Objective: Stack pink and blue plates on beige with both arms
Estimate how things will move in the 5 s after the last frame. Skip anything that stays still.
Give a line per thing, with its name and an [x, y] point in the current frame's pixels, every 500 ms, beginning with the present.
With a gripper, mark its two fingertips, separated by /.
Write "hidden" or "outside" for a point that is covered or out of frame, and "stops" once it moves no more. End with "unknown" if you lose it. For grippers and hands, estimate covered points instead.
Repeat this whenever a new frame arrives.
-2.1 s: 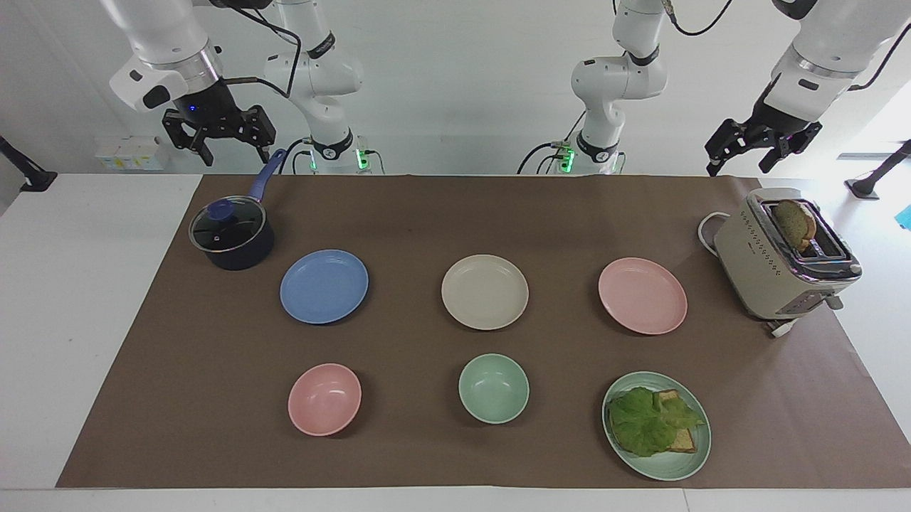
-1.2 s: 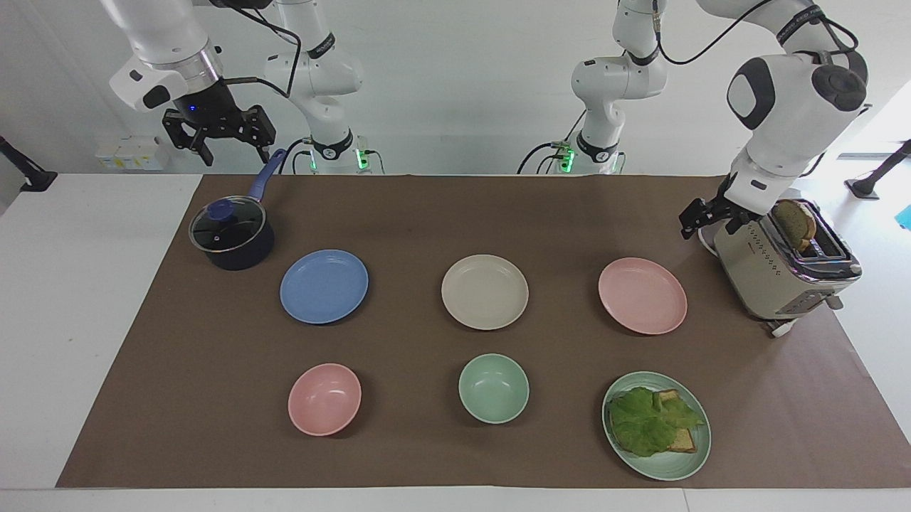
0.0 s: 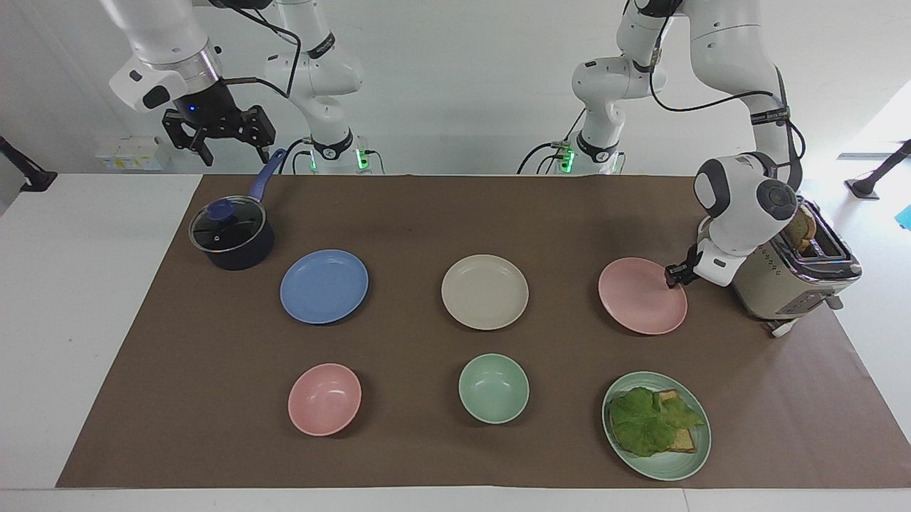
pink plate: [642, 296] [642, 279] [609, 265] [533, 270] [498, 284] [487, 289] stops
blue plate: [325, 286] [325, 286] [325, 286] [325, 286] [325, 286] [325, 286] [325, 286] [325, 286] [325, 285] [323, 278] [328, 260]
robot's left gripper: [670, 285]/[685, 281] [682, 264]/[684, 263] [658, 247]/[659, 246] [566, 253]/[568, 252] [533, 276]/[534, 276] [524, 276]/[526, 276] [515, 277]/[532, 274] [551, 276]/[586, 269] [673, 238]/[714, 232] [706, 215]/[752, 212] [709, 203]/[757, 200]
robot's right gripper: [212, 161]/[264, 159] [212, 161]/[264, 159] [208, 161]/[260, 159] [204, 163]/[255, 162] [211, 192]/[260, 191] [235, 235]/[279, 233] [251, 266]/[292, 261] [259, 282]/[297, 277] [275, 287]/[294, 284] [281, 283]/[286, 283] [278, 254]/[280, 254]

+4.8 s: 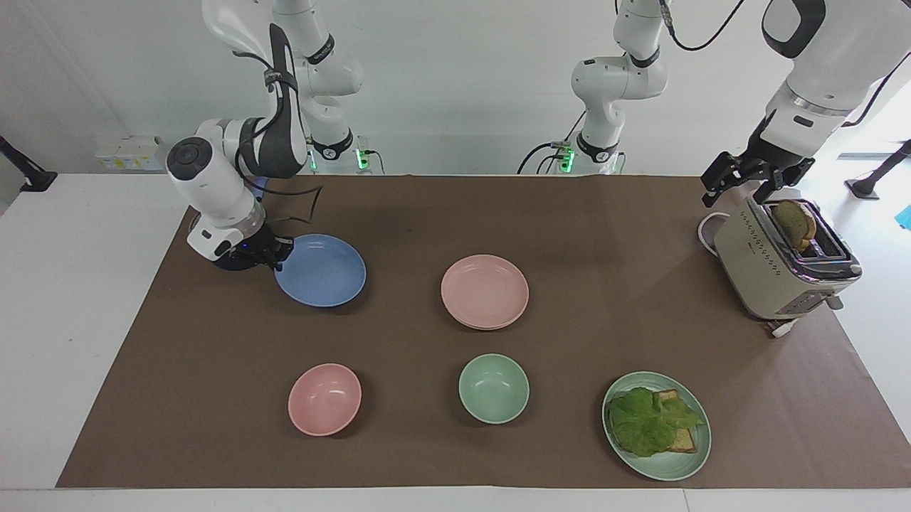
blue plate: [320, 270] [340, 245] [378, 241] [444, 257] [465, 265] [485, 277] [487, 282] stops
robot's right gripper: [277, 269]/[279, 268] [294, 239]/[297, 238] [345, 237]/[347, 237] [402, 249]/[404, 248] [440, 264]/[442, 264] [446, 274]/[448, 274] [439, 275]/[453, 275] [425, 280]/[464, 279] [360, 271]/[403, 272] [293, 241]/[338, 243] [241, 214]/[286, 216]

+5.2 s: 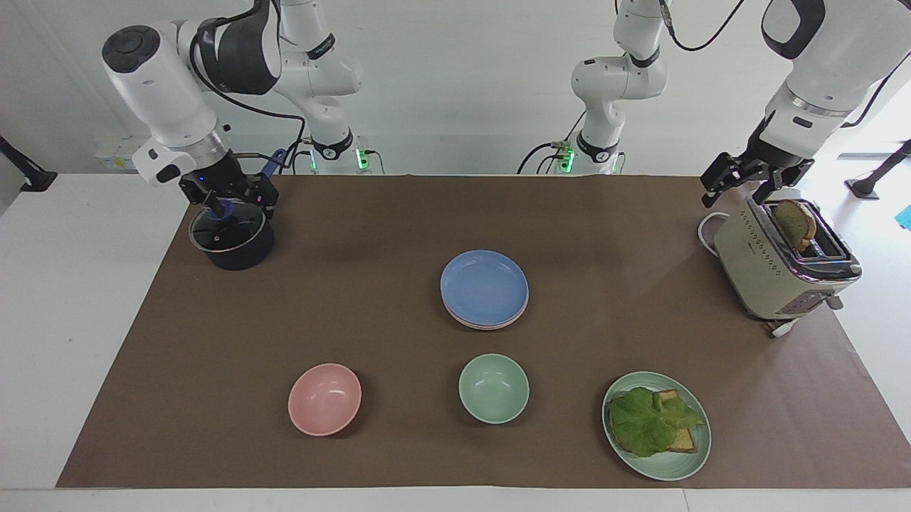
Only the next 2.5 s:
robot's right gripper: [224, 214]/[270, 215] [202, 191]/[251, 192] [187, 153]/[241, 155] stops

